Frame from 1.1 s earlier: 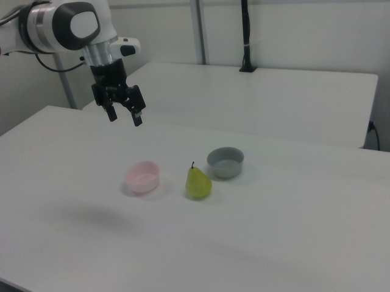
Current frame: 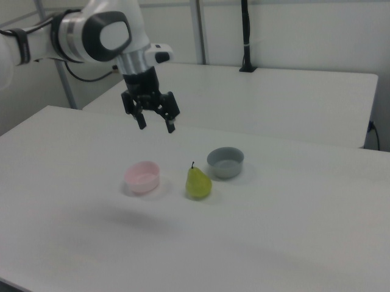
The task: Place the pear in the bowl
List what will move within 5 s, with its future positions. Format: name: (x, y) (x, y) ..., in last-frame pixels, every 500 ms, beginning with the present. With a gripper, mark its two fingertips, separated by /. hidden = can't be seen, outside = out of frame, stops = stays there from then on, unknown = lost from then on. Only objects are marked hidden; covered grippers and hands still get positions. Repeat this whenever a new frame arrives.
green pear: (198, 184) (198, 184) (198, 184) (198, 183) (199, 183) (192, 163) (159, 152) (133, 149) (136, 157) (138, 164) (139, 169)
gripper: (172, 131)/(145, 127) (198, 159)/(172, 156) (205, 172)/(180, 168) (209, 184)/(184, 180) (209, 186)/(188, 183) (208, 168)/(187, 165) (160, 145)/(140, 141) (139, 158)/(120, 155) (146, 169)/(127, 165) (148, 171)/(129, 167) (150, 170)/(128, 165)

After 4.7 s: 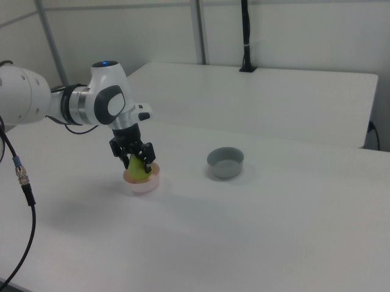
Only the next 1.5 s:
gripper: (148, 171)/(130, 167) (150, 167)/(129, 163) (147, 141)/(125, 137) (143, 127)/(120, 124)

